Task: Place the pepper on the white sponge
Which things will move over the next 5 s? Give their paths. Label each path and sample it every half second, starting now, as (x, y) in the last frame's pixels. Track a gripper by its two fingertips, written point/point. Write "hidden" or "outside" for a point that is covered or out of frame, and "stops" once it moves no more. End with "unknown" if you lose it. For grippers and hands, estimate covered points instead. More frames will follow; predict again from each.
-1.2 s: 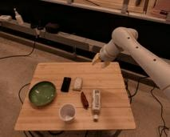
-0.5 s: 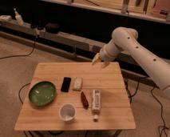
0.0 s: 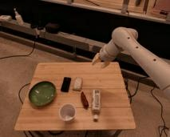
robot's right gripper: (103, 69)/(92, 65) (103, 69)/(92, 65) (103, 69)/(92, 65) (100, 77)/(89, 74) (94, 87)/(84, 84) (93, 91)/(83, 89) (93, 91)/(83, 89) (92, 99)/(82, 96) (91, 100)/(81, 99) (89, 100)/(79, 99) (89, 101)/(79, 100)

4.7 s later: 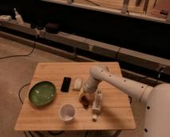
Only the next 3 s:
dark red pepper: (84, 100) (84, 101) (84, 101) (87, 99) (92, 95) (91, 86) (85, 82)
robot's right gripper: (88, 100)/(79, 99) (89, 102)/(79, 100) (88, 102)/(80, 101) (89, 100)/(82, 98) (97, 95)/(89, 92) (95, 86)/(88, 84) (89, 81)/(82, 79)

